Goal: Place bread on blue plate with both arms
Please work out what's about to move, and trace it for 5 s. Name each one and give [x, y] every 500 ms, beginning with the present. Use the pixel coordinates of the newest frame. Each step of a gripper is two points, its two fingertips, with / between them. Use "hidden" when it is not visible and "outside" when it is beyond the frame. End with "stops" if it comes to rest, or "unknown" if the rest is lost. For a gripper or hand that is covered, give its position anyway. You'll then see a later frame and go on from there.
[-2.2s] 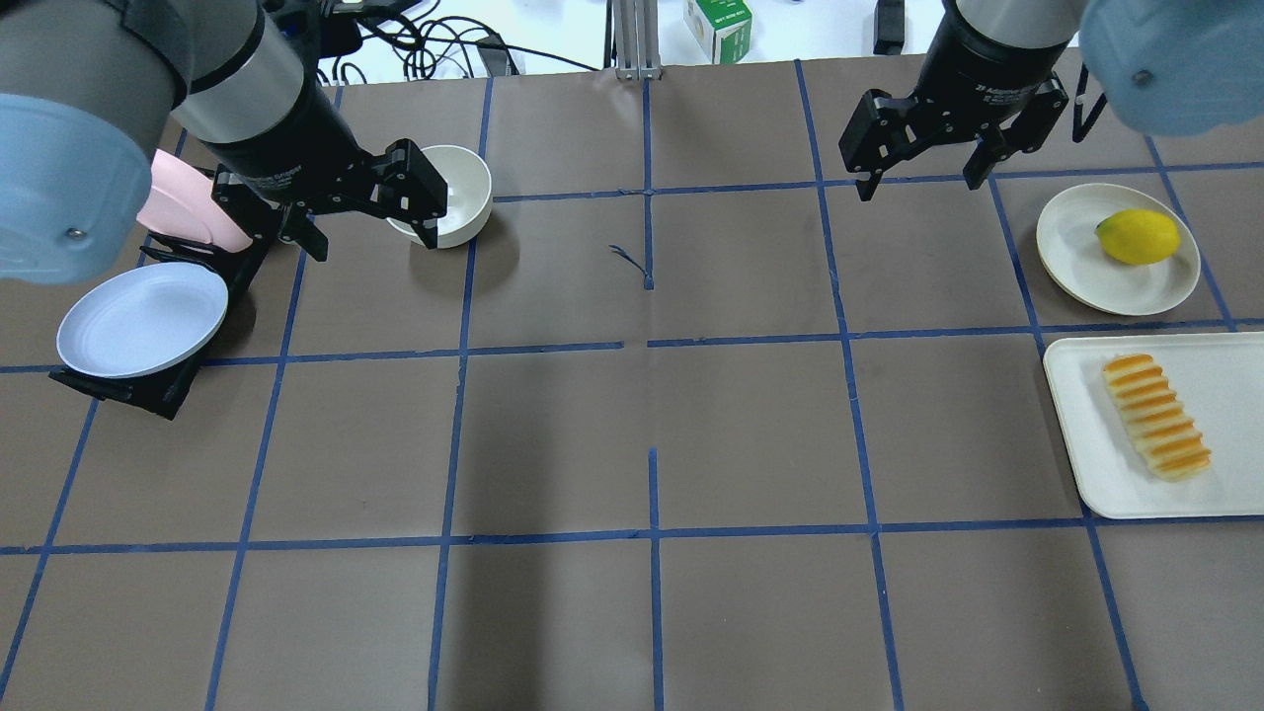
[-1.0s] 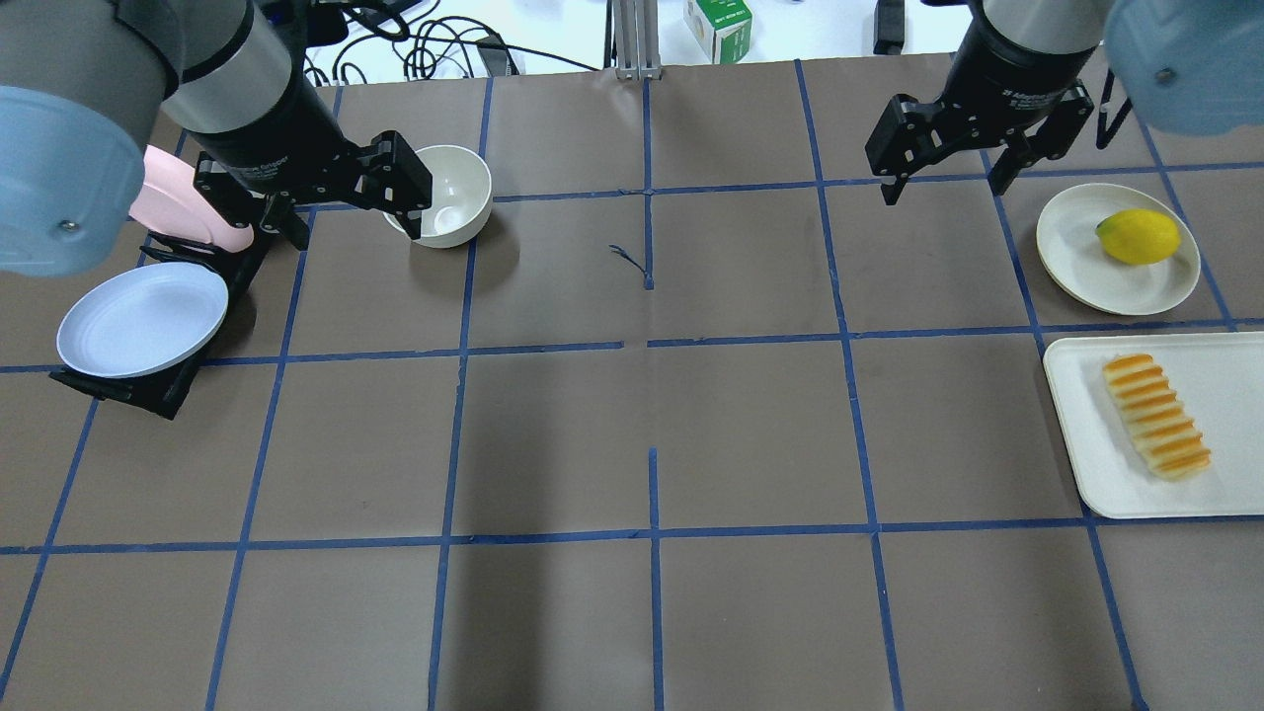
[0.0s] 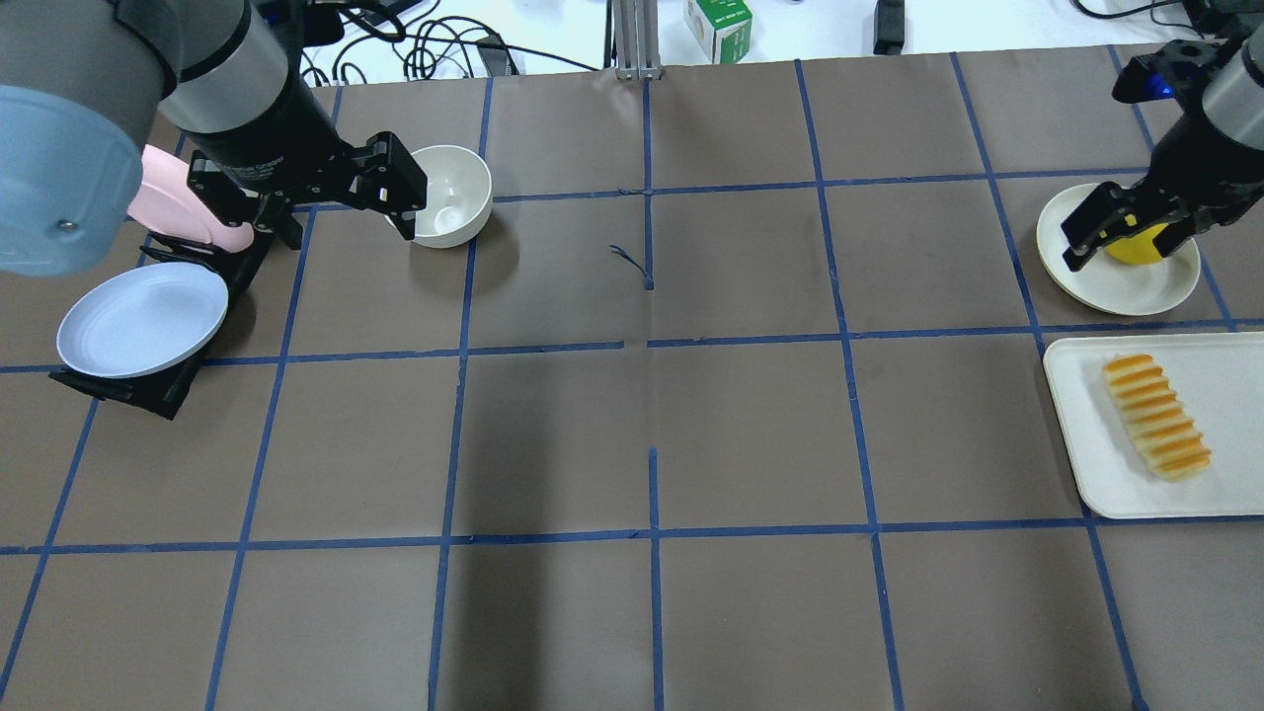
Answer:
blue plate: [142, 320] [142, 320] [142, 320] [142, 320] [142, 320] [142, 320] [142, 320] [142, 321] [141, 324] [132, 327] [172, 316]
ridged golden bread loaf: [1155, 415] [1155, 415] [1155, 415] [1155, 415] [1155, 415] [1155, 415] [1155, 415] [1158, 415] [1167, 408] [1173, 401] [1177, 395]
robot's left gripper: [306, 240]/[408, 231] [303, 240]/[406, 231] [280, 249]/[381, 235] [135, 260]/[231, 228] [35, 302]/[122, 268] [10, 336]/[85, 299] [23, 360]/[77, 333] [64, 353]/[66, 352] [68, 355]/[68, 355] [49, 350]/[49, 350] [24, 350]/[24, 350]
robot's right gripper: [1070, 264]/[1155, 252] [1127, 339]/[1206, 324] [1137, 390]/[1212, 370] [1135, 404]/[1204, 381] [1133, 424]/[1198, 401] [1131, 429]/[1195, 408] [1125, 432]/[1186, 412] [1139, 430]/[1167, 421] [1156, 420]/[1166, 417] [1161, 411]/[1171, 408] [1162, 410]/[1170, 408]

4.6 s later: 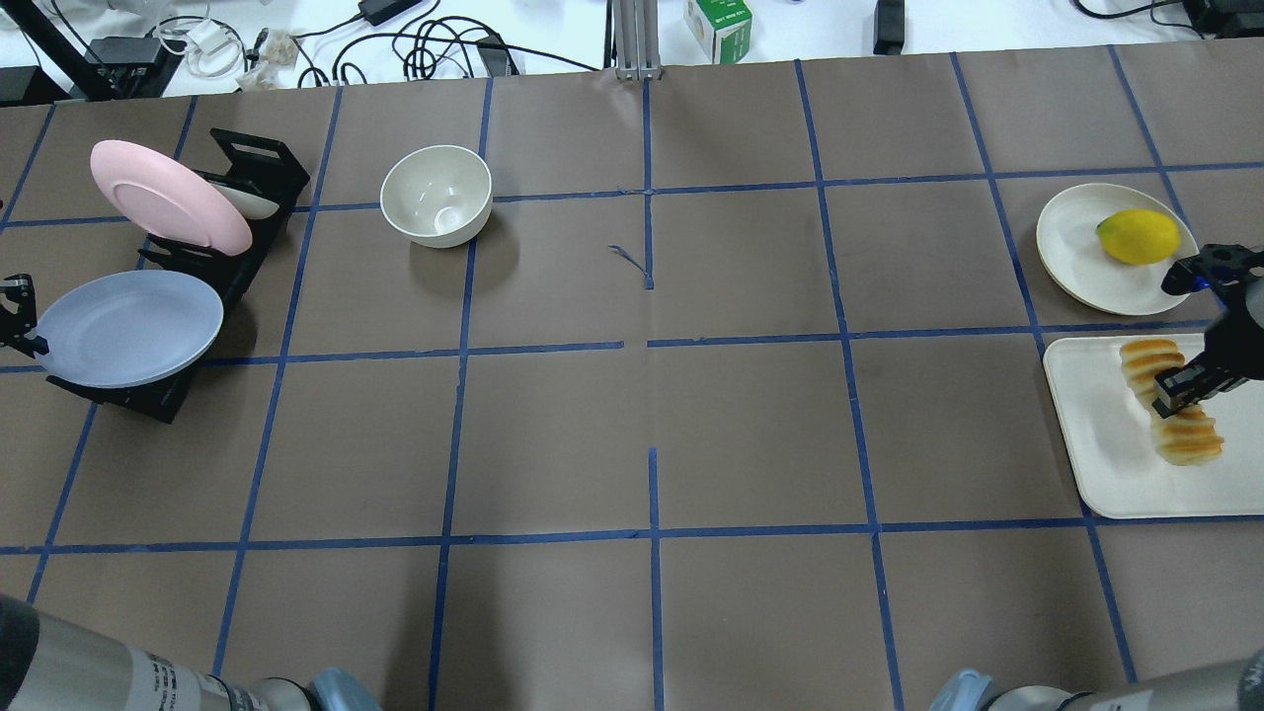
blue plate: [128, 328] [185, 312] [306, 285] [515, 279] [645, 317] [664, 364] [662, 382] stops
ridged golden bread loaf: [1173, 401] [1178, 394] [1185, 376] [1163, 329] [1103, 281] [1035, 260] [948, 262] [833, 292] [723, 329] [704, 353] [685, 377]
robot's left gripper: [41, 349]/[41, 349] [33, 348]/[33, 348] [206, 300]/[206, 300] [437, 259]/[437, 259] [574, 311]/[574, 311] [591, 345]/[591, 345] [579, 353]/[587, 354] [515, 302]/[574, 306] [407, 280]/[487, 285] [346, 267]/[438, 271] [312, 238]/[412, 238]
robot's right gripper: [1161, 411]/[1171, 409] [1163, 408]/[1171, 406] [1176, 390]/[1185, 388] [1164, 340]/[1173, 338] [1093, 296]/[1102, 294] [1029, 271]/[1038, 270] [944, 267]/[952, 267] [832, 281]/[841, 281] [714, 320]/[722, 320] [686, 361]/[694, 361] [674, 383]/[683, 383]

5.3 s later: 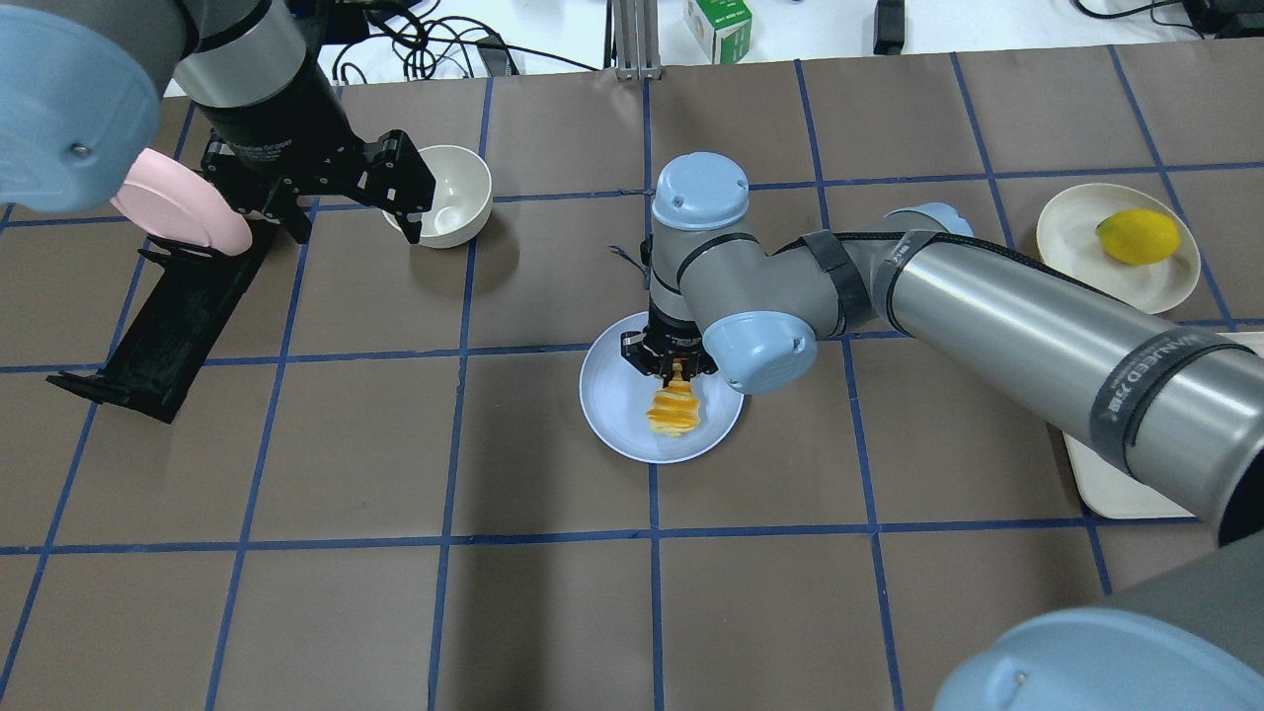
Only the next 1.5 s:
robot's right gripper: [668, 385]/[680, 385] [643, 366]/[701, 367] [660, 329]/[733, 329] [789, 264]/[873, 257]

